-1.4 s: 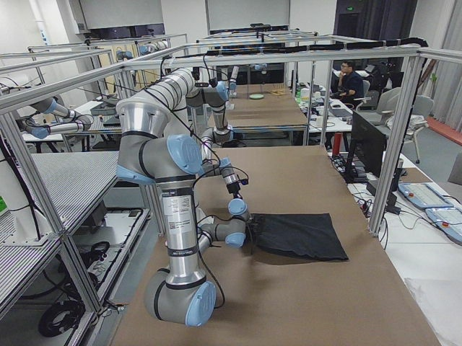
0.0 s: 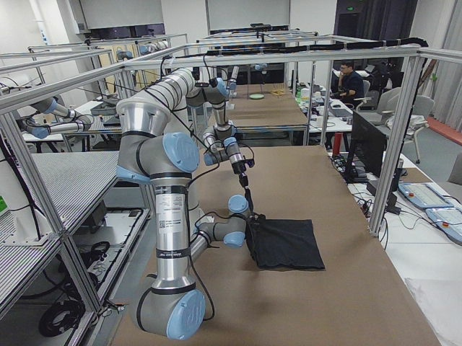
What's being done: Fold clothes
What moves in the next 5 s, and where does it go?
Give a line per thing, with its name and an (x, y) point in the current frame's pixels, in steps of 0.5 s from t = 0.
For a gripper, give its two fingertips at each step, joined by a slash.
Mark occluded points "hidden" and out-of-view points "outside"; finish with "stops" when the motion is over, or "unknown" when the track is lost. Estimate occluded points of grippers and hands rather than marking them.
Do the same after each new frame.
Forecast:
black garment: (283, 243) (289, 244) (292, 244) (295, 245) (299, 247) stops
left gripper: (245, 188)/(247, 187) (264, 190)/(266, 190) (279, 193)/(282, 192) (293, 195)/(295, 194) (298, 199)/(300, 198) (298, 192)/(302, 191) (299, 184)/(304, 183) (298, 178)/(305, 178) (296, 177)/(303, 177) (297, 173)/(303, 173) (300, 163)/(305, 165)
right gripper: (250, 229)/(252, 231) (268, 227)/(270, 229) (279, 230)/(281, 231) (290, 233)/(292, 234) (296, 237)/(298, 238) (290, 234)/(293, 237) (284, 231)/(287, 235) (282, 230)/(285, 235) (294, 237)/(298, 242) (316, 248)/(322, 255) (335, 261)/(346, 270)

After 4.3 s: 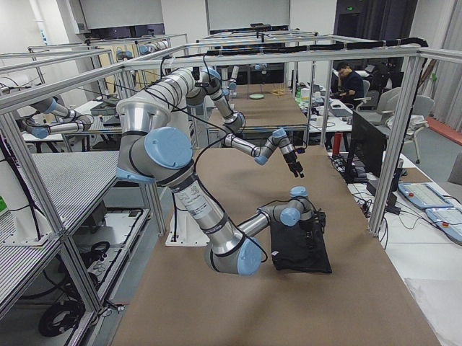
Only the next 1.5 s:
left gripper: (296, 177)/(302, 177) (298, 167)/(304, 168) (301, 158)/(306, 160) (303, 150)/(307, 153)
right gripper: (308, 243)/(312, 249) (327, 256)/(335, 264) (346, 268)/(359, 279) (362, 279)/(379, 292)

